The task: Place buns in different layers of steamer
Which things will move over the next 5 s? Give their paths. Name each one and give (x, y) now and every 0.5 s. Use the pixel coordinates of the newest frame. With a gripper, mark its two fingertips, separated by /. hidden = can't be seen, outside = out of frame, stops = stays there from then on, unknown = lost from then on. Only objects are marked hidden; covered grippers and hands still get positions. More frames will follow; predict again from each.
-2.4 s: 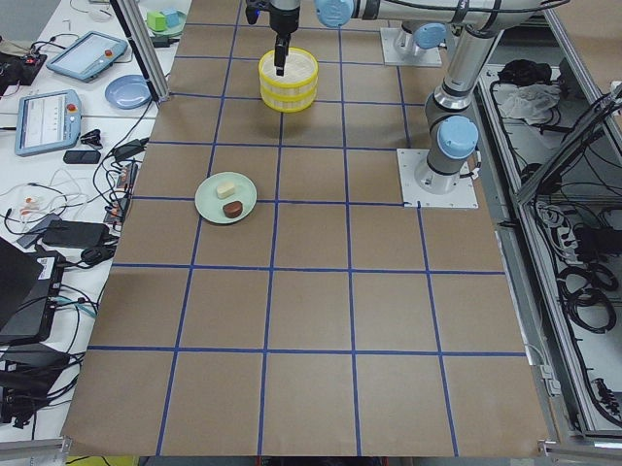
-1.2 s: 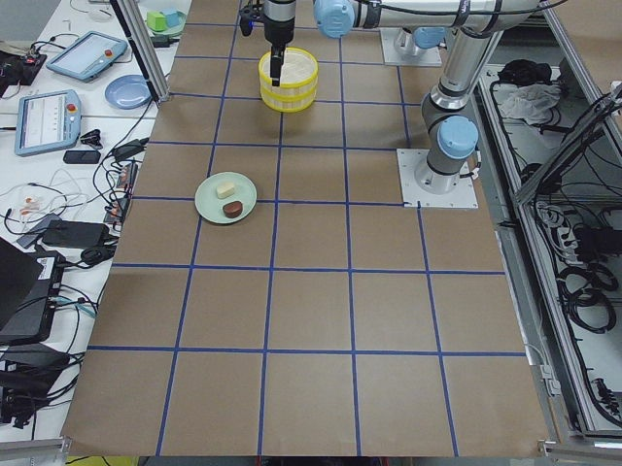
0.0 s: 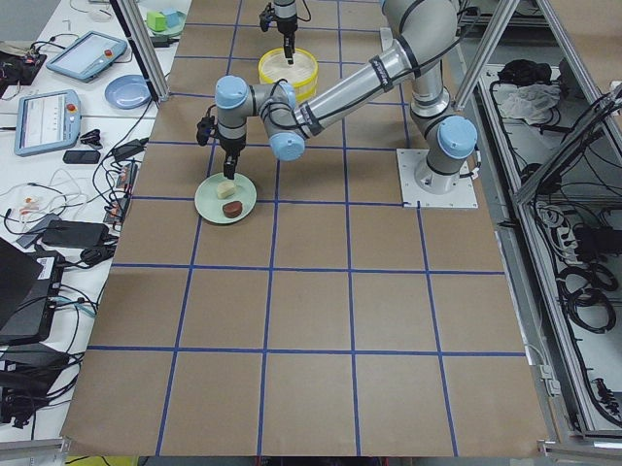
pale cream bun: (225, 189) (225, 189) (225, 189) (226, 179) (228, 159) (231, 139) (251, 98) (271, 86) (286, 80) (285, 91) hidden
yellow steamer layer: (289, 72) (289, 72) (289, 72) (291, 62) (295, 41) (299, 21) (306, 0) hidden hidden hidden hidden
robot's left gripper: (233, 176)/(238, 155) (223, 192)/(230, 171) (222, 198)/(228, 179) (225, 192)/(226, 188) (223, 177)/(224, 175) (233, 131)/(233, 130) (250, 91)/(250, 90) (278, 79)/(278, 77) (288, 80)/(287, 73) (286, 81)/(285, 63) (264, 98)/(267, 80)
robot's right gripper: (293, 66)/(294, 56) (290, 62)/(292, 51) (287, 57)/(288, 46) (289, 61)/(290, 54) (291, 47)/(291, 46) outside outside outside outside outside outside

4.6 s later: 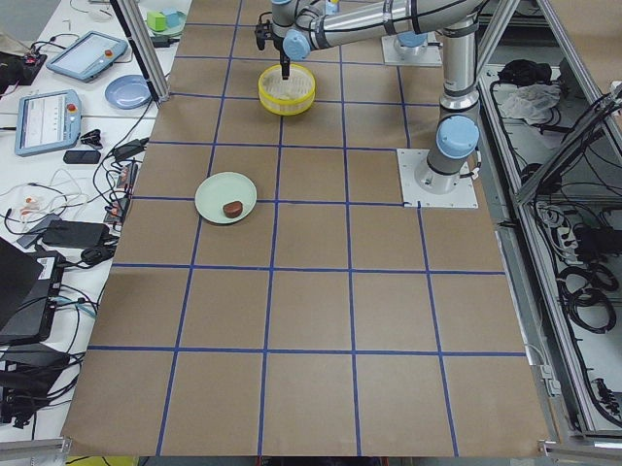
brown bun: (232, 209) (232, 209) (232, 209) (232, 209) (232, 209) (232, 209) (233, 208) (234, 207) (233, 198) (227, 162) (249, 114)
robot's left gripper: (285, 81)/(284, 63) (261, 102)/(264, 85) (242, 144)/(249, 125) (232, 185)/(239, 165) (231, 204)/(238, 184) (229, 212)/(237, 192) (228, 214)/(237, 195) (231, 210)/(235, 202) (224, 197)/(225, 194) (228, 142)/(229, 139) (248, 88)/(247, 86)
robot's right gripper: outside outside (292, 39)/(292, 38) (287, 58)/(288, 57) (287, 59)/(287, 58) (286, 56)/(286, 55) (288, 58)/(288, 56) (291, 60)/(290, 57) (291, 33)/(290, 20) outside outside

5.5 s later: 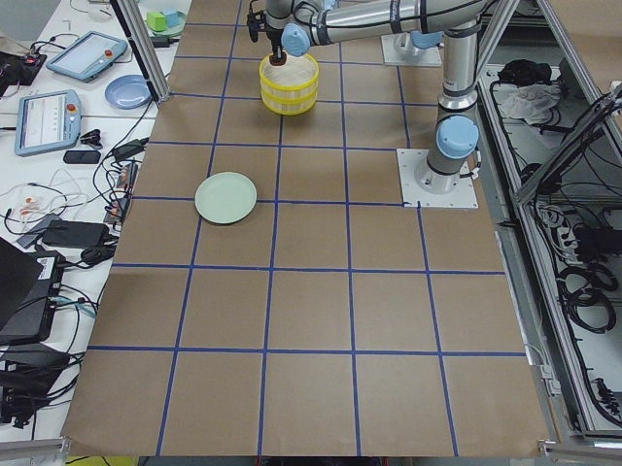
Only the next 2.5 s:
brown bun: (278, 59) (280, 67) (283, 74) stops
robot's left gripper: (277, 63)/(277, 61) (284, 65)/(283, 55) (283, 68)/(280, 47) (263, 79)/(263, 59) (259, 93)/(264, 73) (281, 89)/(287, 70)

